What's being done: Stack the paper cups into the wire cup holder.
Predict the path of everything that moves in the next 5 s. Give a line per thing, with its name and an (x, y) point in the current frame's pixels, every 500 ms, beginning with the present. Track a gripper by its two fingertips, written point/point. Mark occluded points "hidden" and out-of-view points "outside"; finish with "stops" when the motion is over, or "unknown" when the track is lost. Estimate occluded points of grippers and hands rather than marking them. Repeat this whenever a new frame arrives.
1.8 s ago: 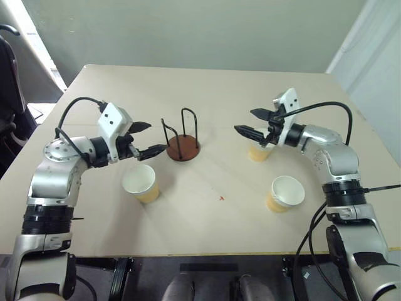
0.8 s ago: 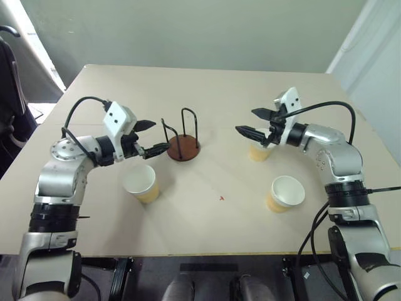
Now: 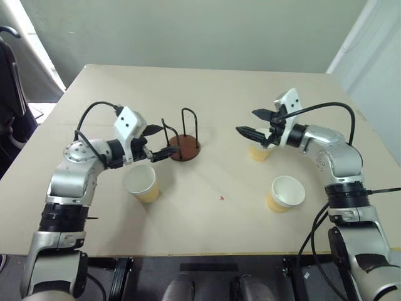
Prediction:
wire cup holder with wooden base: (182, 138) (182, 138) (183, 137) (188, 140) (198, 149) (207, 158) (217, 164) (223, 167) stops
left gripper: (164, 128)/(180, 148) (169, 127)/(184, 147) (179, 133)/(186, 142) (189, 140)/(191, 142) (198, 149)/(200, 151) (206, 159)/(208, 161) (216, 166)/(217, 168) (222, 169)/(224, 171) (225, 160)/(226, 179) (219, 153)/(221, 177) (212, 147)/(214, 172)
right gripper: (252, 112)/(236, 128) (253, 112)/(236, 128) (253, 113)/(237, 129) (254, 114)/(238, 130) (261, 117)/(246, 135) (269, 126)/(256, 147) (269, 132)/(259, 156) (273, 139)/(265, 163) (274, 140)/(267, 165) (273, 138)/(265, 163) (271, 135)/(263, 159)

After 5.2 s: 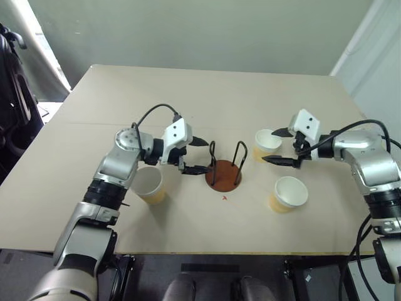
yellow paper cup: (264, 145) (264, 146) (265, 146) (265, 137) (249, 110) (234, 120) (229, 144) (221, 164) stops
left gripper: (209, 144)/(212, 170) (209, 144)/(212, 170) (209, 144)/(212, 170) (207, 143)/(211, 168) (200, 134)/(204, 159) (197, 120)/(201, 147) (198, 115)/(201, 142) (193, 119)/(196, 146) (174, 135)/(176, 165) (151, 160)/(144, 198) (147, 177)/(137, 216)
right gripper: (271, 134)/(262, 157) (269, 140)/(263, 156) (266, 147)/(263, 153) (266, 136)/(262, 141) (258, 105)/(252, 112) (244, 115)/(238, 123) (235, 133)/(232, 145) (226, 133)/(225, 153) (225, 120)/(221, 138) (228, 114)/(225, 132) (229, 114)/(226, 132)

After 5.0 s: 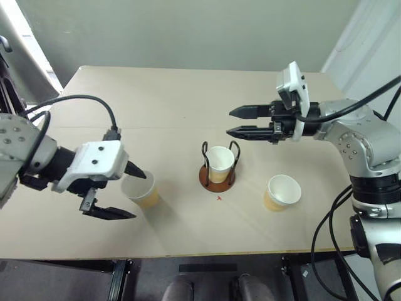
yellow paper cup: (142, 185) (142, 185) (141, 186) (141, 184) (156, 156) (185, 125) (200, 123) (209, 131) (219, 138) (226, 141) (227, 154)
left gripper: (147, 177)/(137, 216) (132, 186)/(122, 221) (141, 193)/(134, 222) (142, 194)/(143, 200) (157, 164)/(159, 170) (185, 133)/(188, 139) (198, 130)/(202, 136) (208, 136)/(211, 143) (217, 143)/(219, 150) (225, 141)/(224, 153) (230, 138)/(214, 162)
right gripper: (229, 114)/(226, 132) (234, 118)/(232, 137) (249, 136)/(249, 156) (249, 138)/(250, 159) (250, 142)/(252, 163) (254, 144)/(256, 164) (256, 140)/(257, 162) (256, 139)/(258, 166) (257, 138)/(259, 170) stops

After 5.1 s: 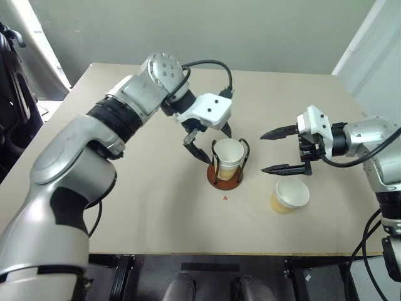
yellow paper cup: (286, 194) (286, 194) (286, 194) (286, 192) (283, 185) (279, 160) (259, 109) (241, 125) (231, 137) (232, 140) (231, 145)
left gripper: (231, 138)/(211, 164) (230, 128)/(216, 156) (221, 121)/(213, 150) (211, 115)/(206, 147) (189, 119)/(186, 150) (184, 123)/(182, 153) (185, 125)/(182, 154) (185, 127)/(183, 156) (187, 129)/(184, 158) (192, 130)/(188, 160) (191, 130)/(189, 159)
right gripper: (260, 138)/(261, 170) (267, 153)/(269, 185) (275, 172)/(278, 205) (282, 187)/(284, 216) (284, 188)/(277, 196) (280, 164)/(271, 173) (263, 113)/(250, 124) (247, 128)/(235, 140) (237, 140)/(228, 153) (237, 144)/(229, 156) (241, 140)/(233, 151)

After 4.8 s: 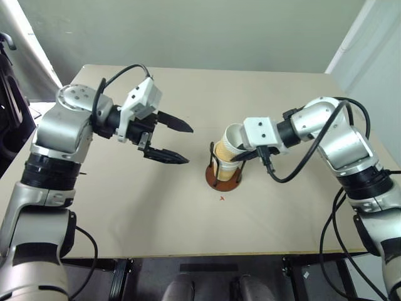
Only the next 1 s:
yellow paper cup: (232, 144) (230, 148) (227, 153)
left gripper: (194, 132)/(190, 161) (188, 127)/(189, 155) (183, 122)/(188, 148)
right gripper: (236, 149)/(229, 161) (248, 127)/(239, 137) (259, 105)/(249, 114)

